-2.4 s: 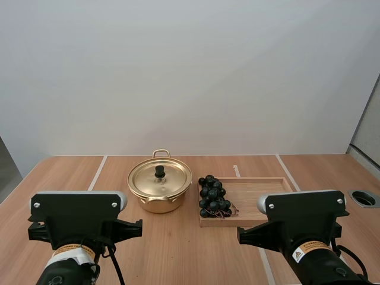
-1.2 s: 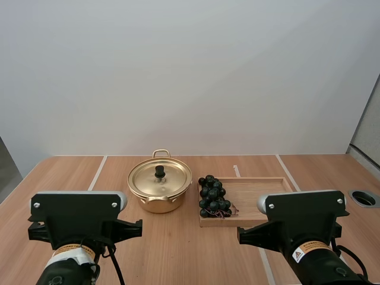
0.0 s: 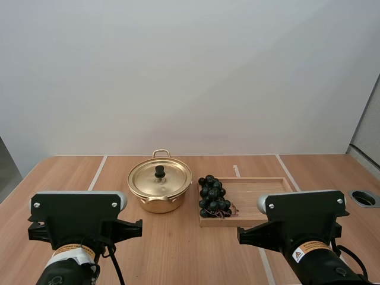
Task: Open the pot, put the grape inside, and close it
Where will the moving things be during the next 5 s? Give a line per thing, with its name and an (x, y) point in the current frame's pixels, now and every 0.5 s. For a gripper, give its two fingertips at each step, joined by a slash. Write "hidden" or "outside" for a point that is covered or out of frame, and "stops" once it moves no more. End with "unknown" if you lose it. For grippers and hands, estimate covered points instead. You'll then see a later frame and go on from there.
robot's left gripper: (101, 202)/(101, 202) (101, 202)/(101, 202) (101, 202)/(101, 202) (100, 179)/(100, 179) (79, 128)/(79, 128) (71, 89)/(71, 89) (76, 96)/(76, 96) (76, 93)/(76, 93) (95, 87)/(130, 109) (124, 117)/(151, 129) (157, 133)/(179, 146)
robot's right gripper: (271, 208)/(271, 208) (271, 208)/(271, 208) (271, 208)/(271, 208) (272, 202)/(272, 202) (284, 142)/(284, 142) (279, 110)/(279, 110) (276, 113)/(276, 113) (276, 114)/(276, 114) (255, 112)/(290, 99) (248, 115)/(282, 104) (236, 126)/(266, 119)

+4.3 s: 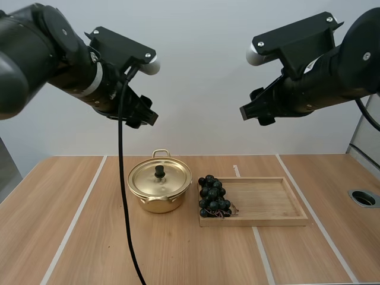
gold pot lid with black knob: (160, 177) (160, 177) (160, 177) (160, 177) (160, 177) (160, 163) (158, 122) (150, 83) (144, 65) stops
robot's left gripper: (117, 102)/(146, 117) (147, 128)/(171, 139) (154, 150)/(175, 162) (153, 161)/(173, 172) (156, 165)/(168, 172) (158, 157)/(166, 161) (155, 109)/(164, 114) (143, 66)/(155, 72) (135, 46)/(148, 53) stops
robot's right gripper: (254, 110)/(289, 98) (237, 123)/(268, 116) (235, 127)/(266, 119) (235, 127)/(266, 119) (235, 128)/(266, 120) (235, 132)/(265, 124) (224, 144)/(253, 140) (214, 161)/(240, 160) (208, 173)/(233, 173) (208, 186)/(234, 186) (209, 193)/(233, 193)

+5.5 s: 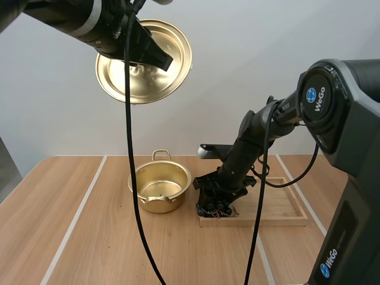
gold pot lid with black knob: (144, 62) (144, 62) (139, 36) (128, 15) (117, 1) (109, 0) stops
bunch of dark grapes: (213, 199) (214, 199) (215, 198) (211, 166) (196, 151) (170, 160) (158, 167) (158, 175) (160, 184) stops
robot's left gripper: (135, 46)/(149, 53) (135, 46)/(149, 53) (129, 16)/(144, 25) outside/(133, 1) outside outside outside outside outside outside outside
robot's right gripper: (201, 204)/(224, 202) (203, 205)/(220, 204) (210, 193)/(220, 192) (211, 168)/(220, 166) (198, 133)/(207, 132) (165, 158)/(173, 157) (154, 158)/(161, 157) (156, 170)/(163, 168) (157, 181)/(163, 180) (157, 189)/(163, 188) (152, 188)/(166, 186)

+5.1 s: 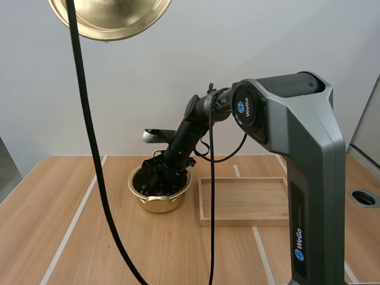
gold pot lid with black knob: (110, 0) (110, 0) (111, 0) (111, 0) (126, 40) (140, 79) (150, 112) (152, 134) (155, 155) (156, 169) (157, 172)
robot's left gripper: outside outside outside outside outside (134, 59)/(147, 65) (145, 103)/(156, 108) (151, 134)/(160, 138) (153, 149)/(162, 153) (154, 161)/(162, 165) (154, 164)/(163, 168)
robot's right gripper: (150, 185)/(166, 183) (148, 165)/(165, 162) (152, 148)/(170, 142) (189, 138)/(207, 134) (227, 114)/(248, 111) (250, 95)/(274, 90) (265, 106)/(266, 106) (268, 100)/(268, 100) stops

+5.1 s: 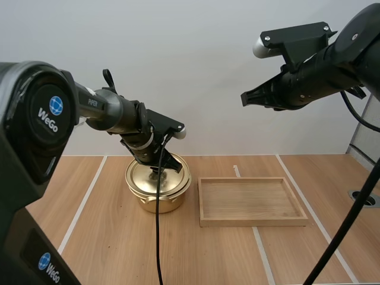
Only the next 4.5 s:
robot's left gripper: (154, 164)/(163, 168) (155, 164)/(163, 168) (155, 163)/(163, 167) (155, 163)/(163, 167) (155, 164)/(164, 168) (156, 166)/(164, 170) (156, 166)/(164, 170) (149, 163)/(171, 173) (148, 112)/(172, 122) (141, 60)/(154, 66)
robot's right gripper: (268, 99)/(268, 99) (268, 99)/(268, 99) (268, 99)/(268, 99) (267, 99)/(267, 99) (266, 99)/(266, 99) (266, 99)/(266, 99) (266, 99)/(266, 99) (265, 102)/(265, 102) (264, 104)/(264, 104) (260, 105)/(260, 105)

